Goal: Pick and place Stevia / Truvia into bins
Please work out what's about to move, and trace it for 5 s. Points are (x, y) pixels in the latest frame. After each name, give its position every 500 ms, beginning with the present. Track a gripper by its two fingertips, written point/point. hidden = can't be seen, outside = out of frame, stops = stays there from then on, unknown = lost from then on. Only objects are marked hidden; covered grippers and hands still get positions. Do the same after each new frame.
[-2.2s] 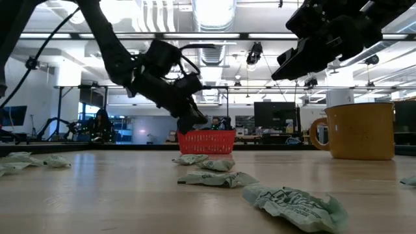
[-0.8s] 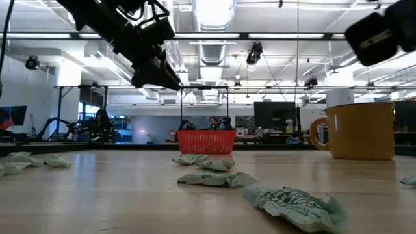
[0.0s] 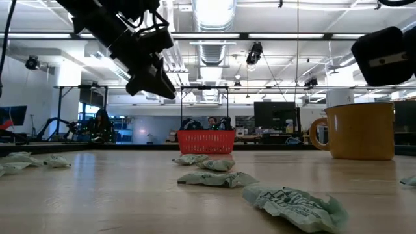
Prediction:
green sweetener packet: (412, 181) (412, 181) (401, 173) (390, 165) (379, 157) (290, 129) (213, 105) (215, 106) (209, 120) hidden hidden
robot's left gripper: (173, 91)/(173, 96) (171, 92)/(171, 98) (171, 92)/(171, 98) (171, 92)/(171, 98) (171, 93)/(171, 98) (158, 100)/(158, 105) (143, 108)/(143, 113) (144, 108)/(143, 113) (143, 109)/(143, 114) (125, 129)/(121, 130) (79, 138)/(69, 135)
robot's right gripper: outside outside/(407, 153) outside/(409, 169) outside/(407, 181) (374, 163)/(374, 163) (240, 100)/(240, 100) (212, 106)/(212, 106) (214, 108)/(214, 108) (210, 116)/(212, 115) (236, 95)/(233, 97) (268, 74)/(258, 79)

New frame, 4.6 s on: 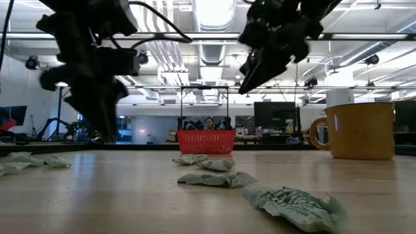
green sweetener packet: (57, 161) (57, 161) (57, 161) (60, 160) (77, 151) (148, 108) (192, 85) (199, 94) (209, 103) hidden hidden
robot's left gripper: (115, 133)/(109, 133) (74, 136)/(62, 134) (70, 147)/(55, 148) (65, 162)/(49, 165) (65, 159)/(64, 160) (158, 108)/(158, 109) (190, 87)/(190, 88) (196, 94)/(196, 94) (206, 105)/(206, 106) (201, 114)/(201, 115) (199, 111)/(200, 115)
robot's right gripper: (246, 90)/(241, 93) (273, 75)/(262, 79) (283, 85)/(274, 89) (281, 85)/(274, 88) (281, 85)/(275, 88) (283, 87)/(277, 90) (293, 87)/(288, 91) (291, 83)/(285, 87) (290, 83)/(285, 87) (289, 82)/(283, 86) (314, 78)/(307, 84)

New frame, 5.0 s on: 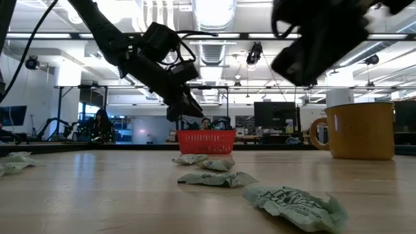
green sweetener packet: hidden hidden hidden hidden hidden hidden hidden (301, 73) (256, 95) (227, 101) (223, 103)
robot's left gripper: (199, 111)/(200, 115) (195, 109)/(196, 113) (195, 109)/(195, 113) (194, 110)/(195, 113) (194, 110)/(195, 114) (194, 110)/(195, 114) (194, 110)/(195, 114) (188, 112)/(188, 116) (166, 116)/(166, 118) (161, 116)/(161, 114) (162, 109)/(162, 107)
robot's right gripper: (314, 78)/(307, 84) outside outside outside outside outside outside (318, 75)/(316, 74) (253, 101)/(253, 99) (222, 104)/(222, 103) (223, 107)/(223, 106)

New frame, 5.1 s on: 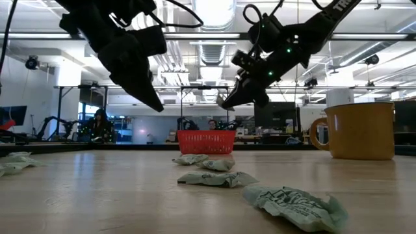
green sweetener packet: (224, 103) (220, 110) (216, 116) hidden hidden hidden hidden hidden hidden hidden hidden
green sweetener packet: (195, 157) (195, 157) (195, 157) (195, 157) (195, 157) (195, 157) (195, 157) (202, 157) (205, 156) (203, 139) (199, 117)
robot's left gripper: (162, 108)/(162, 107) (163, 108)/(163, 107) (162, 109)/(162, 108) (162, 109)/(162, 108) (175, 105)/(175, 105) (191, 119)/(192, 118) (187, 147)/(188, 148) (194, 150)/(195, 152) (197, 156)/(197, 159) (195, 157)/(195, 157) (198, 129)/(198, 130)
robot's right gripper: (223, 107)/(223, 106) (222, 104)/(223, 104) (215, 118)/(215, 118) (219, 125)/(220, 123) (238, 116)/(237, 114) (277, 129)/(273, 129) stops

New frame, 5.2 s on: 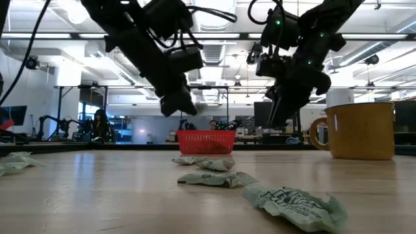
green sweetener packet: (198, 108) (194, 115) (195, 118) hidden hidden hidden hidden hidden hidden hidden hidden
green sweetener packet: (188, 161) (188, 161) (188, 161) (188, 161) (188, 161) (188, 161) (186, 160) (188, 160) (203, 149) (209, 127) (210, 119)
robot's left gripper: (194, 111)/(194, 111) (191, 118)/(191, 118) (191, 120)/(191, 121) (187, 113)/(189, 118) (164, 95)/(165, 98) (143, 96)/(144, 97) (137, 102)/(137, 103) stops
robot's right gripper: (272, 128)/(270, 128) (260, 120)/(258, 121) (263, 118)/(261, 119) (259, 114)/(256, 116) (230, 118)/(222, 119) (204, 143)/(193, 140) (195, 167)/(186, 163) (196, 167)/(192, 165) (206, 153)/(206, 153) (213, 123)/(212, 123) (215, 119)/(215, 119)

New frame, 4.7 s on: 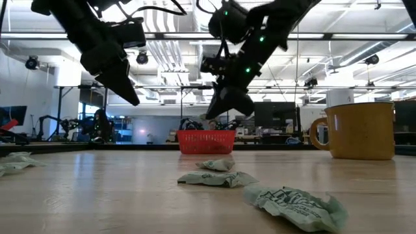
green sweetener packet: (25, 161) (25, 161) (25, 161) (25, 161) (25, 161) (23, 161) (21, 159) (40, 149) (87, 129) (130, 117) (169, 114)
robot's left gripper: (138, 101)/(138, 102) (138, 101)/(138, 102) (139, 101)/(139, 102) (146, 96)/(145, 98) (101, 118)/(93, 118) (48, 142)/(33, 141) (40, 157)/(20, 158) (31, 167)/(22, 168) (52, 156)/(51, 156) (169, 93)/(169, 93) (199, 94)/(199, 94)
robot's right gripper: (208, 118)/(208, 118) (214, 121)/(214, 121) (214, 122)/(214, 122) (215, 120)/(217, 119) (237, 92)/(234, 95) (274, 77)/(264, 80) (302, 111)/(295, 113) (297, 109)/(291, 111) stops

